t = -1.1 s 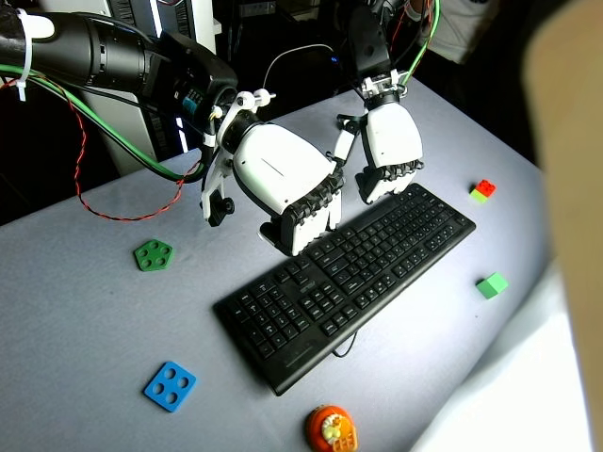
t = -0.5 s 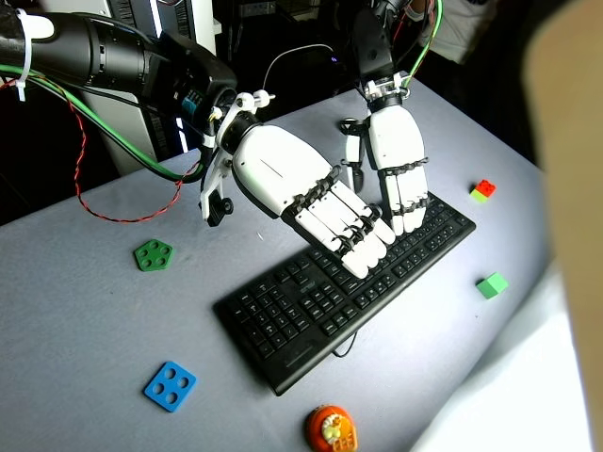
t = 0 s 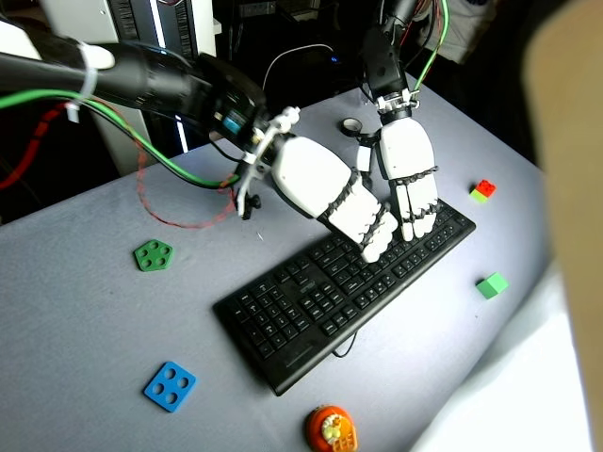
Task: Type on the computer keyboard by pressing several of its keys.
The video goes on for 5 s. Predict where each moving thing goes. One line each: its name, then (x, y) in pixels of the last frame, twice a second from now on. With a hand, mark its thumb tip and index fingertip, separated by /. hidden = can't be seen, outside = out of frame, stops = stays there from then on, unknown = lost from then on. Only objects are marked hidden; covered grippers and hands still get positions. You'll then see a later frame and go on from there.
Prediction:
left white robot hand: (353, 201)/(394, 226) (368, 211)/(398, 234) (371, 218)/(394, 243) (372, 218)/(393, 246) (370, 218)/(393, 246) (368, 215)/(399, 245) (366, 211)/(403, 243) (360, 209)/(399, 243) (354, 207)/(396, 243) (353, 205)/(394, 241) (349, 200)/(386, 233)
right white robot hand: (365, 198)/(408, 239) (368, 198)/(407, 239) (372, 195)/(402, 236) (377, 195)/(402, 234) (378, 196)/(404, 234) (381, 195)/(411, 234) (383, 195)/(417, 237) (376, 199)/(414, 242) (369, 203)/(411, 248) (375, 205)/(414, 251) (383, 203)/(417, 241)

